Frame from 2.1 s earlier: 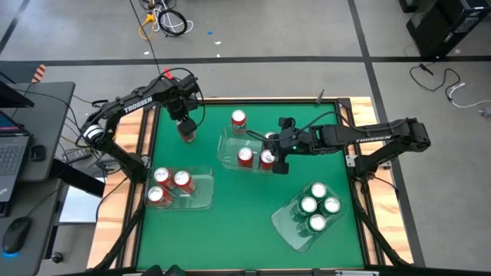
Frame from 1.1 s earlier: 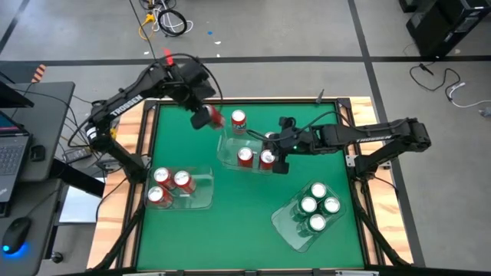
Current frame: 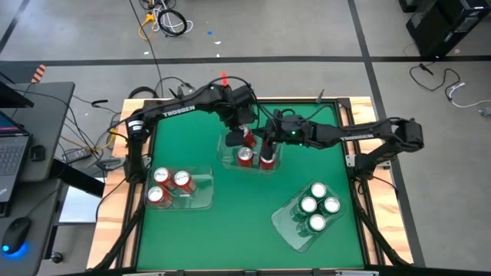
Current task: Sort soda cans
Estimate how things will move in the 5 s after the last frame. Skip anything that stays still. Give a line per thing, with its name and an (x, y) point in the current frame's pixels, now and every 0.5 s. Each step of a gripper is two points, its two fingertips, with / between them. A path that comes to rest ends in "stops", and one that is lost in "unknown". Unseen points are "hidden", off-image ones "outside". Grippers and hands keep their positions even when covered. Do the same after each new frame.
dark red soda can: (248, 139) (247, 141) (245, 143) (244, 143) stops
robot's left gripper: (242, 126)/(243, 136) (243, 130)/(243, 140) (243, 130)/(243, 140) (244, 132)/(244, 143) (244, 131)/(243, 143) (243, 134)/(242, 147) (241, 128)/(241, 141) (241, 120)/(241, 133) (231, 112)/(232, 127) (214, 121)/(216, 136) (205, 121)/(207, 137)
robot's right gripper: (252, 131)/(252, 131) (246, 133)/(246, 133) (245, 135)/(245, 135) (247, 137)/(247, 137) (246, 138)/(246, 138) (246, 140)/(246, 140) (246, 139)/(246, 139) (246, 137)/(246, 137) (244, 130)/(244, 130) (244, 117)/(246, 114) (234, 119)/(242, 109)

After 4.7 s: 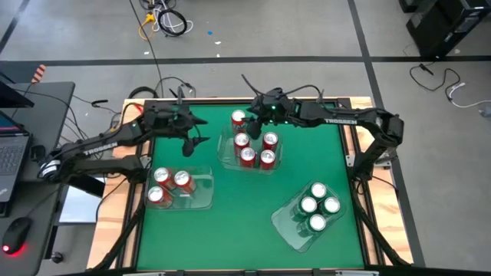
orange-red soda can: (239, 123) (239, 123) (238, 121) (237, 119) (225, 141) (209, 169) (203, 186) (210, 193) (225, 195) (218, 200) (217, 201)
clear bin of orange-red cans: (180, 189) (180, 189) (180, 189) (180, 189) (180, 189) (180, 189) (180, 189) (187, 189) (207, 192) (212, 194) (212, 194)
robot's left gripper: (209, 123)/(210, 138) (204, 122)/(206, 138) (204, 123)/(206, 138) (203, 125)/(206, 139) (206, 132)/(207, 144) (194, 122)/(199, 132) stops
robot's right gripper: (242, 118)/(247, 111) (230, 122)/(240, 109) (231, 124)/(241, 111) (232, 122)/(239, 112) (226, 118)/(232, 105) (208, 175)/(210, 158) (196, 190)/(196, 174) (206, 196)/(206, 181) (226, 203)/(226, 188) (216, 206)/(217, 191) (216, 205)/(217, 190)

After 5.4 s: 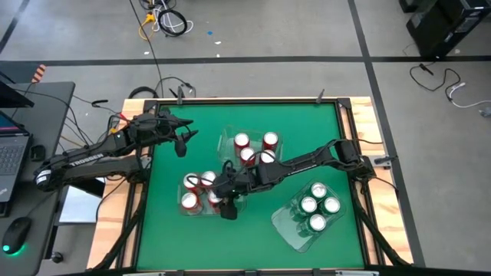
dark red soda can: (242, 146) (242, 146) (242, 146) (242, 146) (242, 146) (242, 139) (243, 129) (243, 120) (243, 113) stops
orange-red soda can: (216, 201) (217, 201) (217, 202) (217, 202) (205, 201) (201, 200) (199, 199) (198, 199) stops
clear bin of dark red cans: (250, 150) (250, 150) (250, 150) (250, 150) (250, 150) (251, 142) (252, 133) (253, 123) (253, 118) stops
clear bin of orange-red cans: (212, 194) (212, 194) (212, 194) (212, 194) (200, 193) (197, 192) (195, 191) stops
robot's left gripper: (194, 121)/(198, 131) (194, 122)/(198, 131) (194, 122)/(198, 132) (201, 137)/(202, 145) (202, 158)/(202, 158) (201, 180)/(201, 180) (201, 182)/(201, 182) (201, 182)/(201, 182) (205, 186)/(205, 186) (194, 219)/(194, 219) (193, 210)/(193, 210)
robot's right gripper: (213, 206)/(214, 189) (209, 210)/(209, 191) (231, 203)/(230, 194) (252, 199)/(252, 198) (235, 195)/(235, 195) (236, 179)/(236, 179) (248, 164)/(248, 164) (251, 143)/(251, 143) (252, 139)/(252, 139) (248, 149)/(248, 149) (248, 149)/(248, 149)

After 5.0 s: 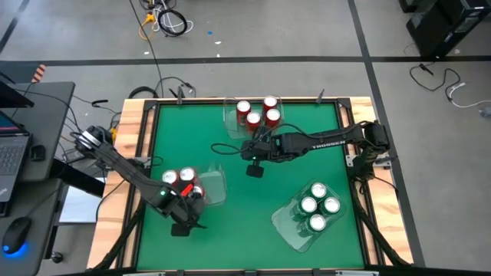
orange-red soda can: (197, 195) (196, 182) (194, 173) (188, 165) (182, 156) (180, 148) (181, 141) (183, 134) (186, 128) (189, 123) (189, 123)
clear bin of orange-red cans: (193, 188) (192, 174) (190, 166) (187, 157) (183, 148) (182, 140) (183, 135) (184, 129) (186, 123) (188, 118) (188, 118)
robot's left gripper: (193, 210)/(193, 210) (191, 196)/(191, 196) (196, 187)/(196, 187) (212, 185)/(212, 185) (200, 167)/(200, 167) (190, 169)/(190, 169) (164, 166)/(164, 166) (166, 148)/(166, 148) (172, 136)/(172, 136) (171, 135)/(171, 135) (183, 143)/(183, 143)
robot's right gripper: (248, 149)/(248, 149) (249, 149)/(249, 149) (246, 157)/(246, 157) (249, 163)/(249, 163) (249, 162)/(249, 162) (249, 163)/(249, 163) (249, 165)/(249, 165) (248, 164)/(248, 164) (254, 155)/(254, 155) (284, 123)/(284, 123) (281, 120)/(281, 120)

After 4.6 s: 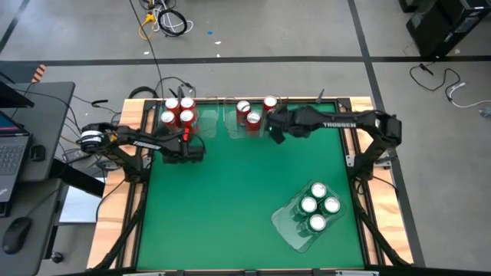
clear bin of green cans: (308, 216) (308, 216) (308, 216) (308, 216) (308, 215) (304, 210) (295, 191) (296, 178) stops
robot's left gripper: (172, 135)/(172, 135) (185, 145)/(185, 145) (191, 154)/(191, 154) (208, 174)/(208, 174) stops
robot's right gripper: (288, 121)/(288, 121) (279, 120)/(279, 120) (279, 123)/(279, 123) (281, 191)/(281, 190) (287, 211)/(285, 202) (286, 193)/(286, 192) (288, 169)/(288, 168) (297, 153)/(298, 151) (292, 147)/(295, 139) (278, 177)/(280, 169) (281, 199)/(281, 199)

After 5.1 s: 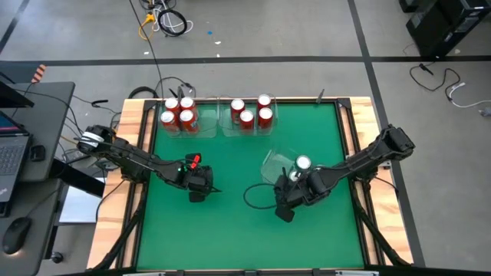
clear bin of green cans: (296, 176) (304, 166) (311, 157) (311, 156) (311, 146) (308, 135) (308, 135) (308, 135) (308, 123) (308, 117) (308, 113)
robot's left gripper: (205, 176)/(205, 176) (205, 176)/(205, 176) (205, 176)/(205, 176) (205, 176)/(205, 176) (205, 176)/(205, 176) (205, 177)/(205, 177) (205, 178)/(205, 178) (204, 180)/(204, 180) (215, 181)/(215, 181) (224, 179)/(224, 179) (211, 167)/(211, 167)
robot's right gripper: (283, 198)/(283, 198) (295, 185)/(295, 185) (303, 184)/(303, 184) (330, 183)/(330, 183) (334, 167)/(334, 167) (336, 151)/(336, 151) (309, 161)/(309, 161) (314, 156)/(314, 156) (316, 142)/(316, 142) (313, 133)/(313, 133) (309, 130)/(309, 130)

